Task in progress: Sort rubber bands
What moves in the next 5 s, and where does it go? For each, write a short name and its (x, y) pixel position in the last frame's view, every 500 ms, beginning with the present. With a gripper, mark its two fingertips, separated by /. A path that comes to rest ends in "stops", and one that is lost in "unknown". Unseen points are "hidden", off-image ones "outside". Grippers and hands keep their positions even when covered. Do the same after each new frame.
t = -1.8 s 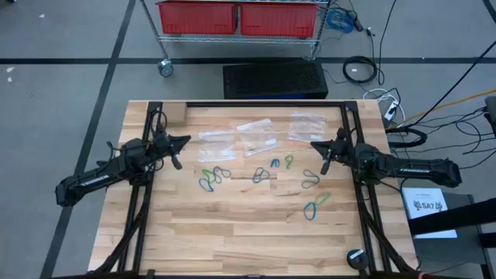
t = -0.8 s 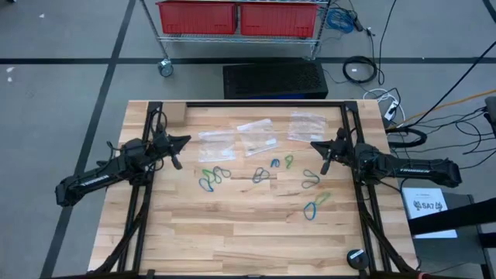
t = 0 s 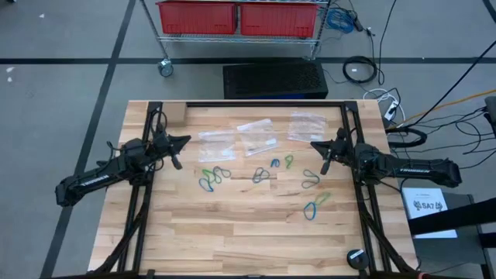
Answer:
clear plastic zip bag: (307, 127) (307, 127) (307, 127) (305, 128) (303, 129) (301, 130) (301, 129) (297, 132) hidden hidden hidden
robot's left gripper: (192, 138)/(192, 138) (192, 138)/(192, 138) (192, 138)/(192, 138) (192, 138)/(192, 138) (192, 138)/(192, 138) (192, 138)/(192, 138) (192, 138)/(192, 138) (192, 137)/(192, 138) (190, 134)/(190, 135) (184, 129)/(185, 130) (193, 137)/(193, 138)
robot's right gripper: (310, 143)/(310, 143) (313, 131)/(313, 131) (306, 144)/(311, 137) (300, 139)/(304, 133) (295, 144)/(298, 137) (300, 149)/(301, 142) (299, 141)/(299, 140) (294, 145)/(294, 145) (276, 146)/(276, 146) (256, 147)/(256, 147) (248, 154)/(248, 154)

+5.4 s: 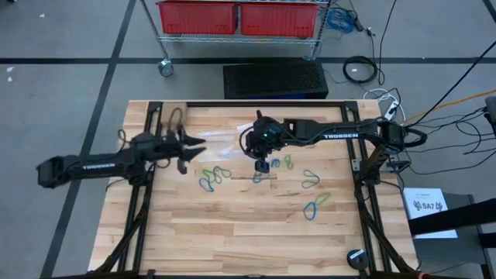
robot's left gripper: (209, 143)/(210, 150) (231, 148)/(232, 157) (233, 154)/(233, 156) (234, 156)/(234, 156) (239, 154)/(239, 154) (239, 152)/(239, 152) (239, 151)/(239, 151) (240, 151)/(240, 151) (238, 148)/(238, 148) stops
robot's right gripper: (245, 153)/(245, 153) (245, 153)/(245, 153) (246, 153)/(246, 153) (249, 152)/(249, 150) (245, 154)/(245, 148) (242, 152)/(242, 148) (242, 150)/(242, 149) (248, 152)/(248, 151) (261, 156)/(261, 155) (270, 160)/(270, 160) (274, 160)/(274, 159)

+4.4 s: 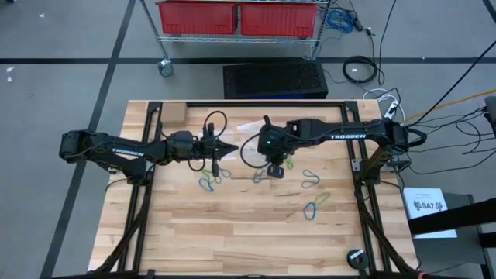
robot's right gripper: (268, 160)/(268, 160) (273, 161)/(274, 161) (276, 157)/(277, 152) (255, 150)/(255, 149) (253, 143)/(253, 143) (255, 141)/(255, 141) (254, 146)/(254, 146) (250, 152)/(250, 152) (247, 154)/(247, 154) (239, 156)/(239, 156) (242, 158)/(242, 158)

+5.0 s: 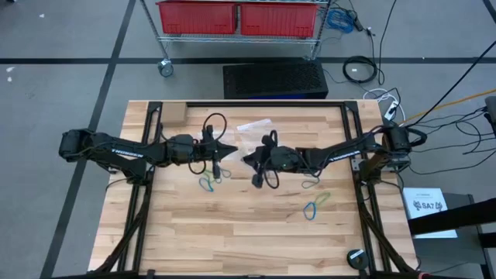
robot's left gripper: (238, 148)/(238, 148) (238, 148)/(238, 148) (238, 150)/(238, 150) (239, 151)/(239, 151) (248, 156)/(248, 156) (246, 157)/(246, 157) (245, 157)/(245, 157) (245, 154)/(245, 154) (244, 152)/(244, 152) stops
robot's right gripper: (242, 158)/(242, 158) (238, 162)/(241, 152) (237, 163)/(239, 156) (238, 156)/(238, 156) (236, 159)/(238, 154) (246, 165)/(250, 154) (255, 163)/(258, 152) (255, 162)/(258, 149) (267, 159)/(270, 145) (300, 176)/(304, 163) (309, 201)/(310, 188)

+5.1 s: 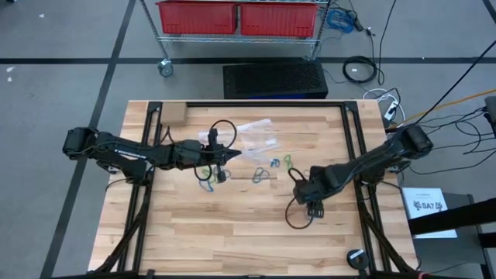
blue rubber band: hidden hidden hidden (269, 153) (263, 152) (260, 151) (260, 149) (259, 149) (257, 152) (255, 156) (253, 155)
robot's right gripper: (311, 204)/(312, 191) (308, 205)/(308, 202) (285, 200)/(285, 200) (273, 148)/(273, 148) (264, 144)/(264, 144) (266, 136)/(266, 136) (264, 139)/(264, 139) (266, 136)/(266, 136) (260, 149)/(260, 149) (259, 155)/(259, 155) (258, 157)/(258, 157)

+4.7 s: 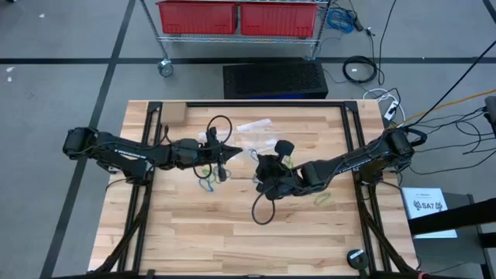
blue rubber band: (255, 156) (252, 155) (250, 154) (247, 155) (245, 159) (247, 156) (249, 152) (247, 152) (241, 153) stops
robot's right gripper: (259, 155)/(259, 155) (256, 157)/(256, 157) (248, 156)/(249, 154) (243, 154)/(245, 149) (242, 162)/(242, 160) (243, 167)/(245, 158) (249, 162)/(252, 152) (277, 168)/(280, 159) (276, 166)/(280, 157) (275, 166)/(278, 160) (266, 168)/(266, 168)

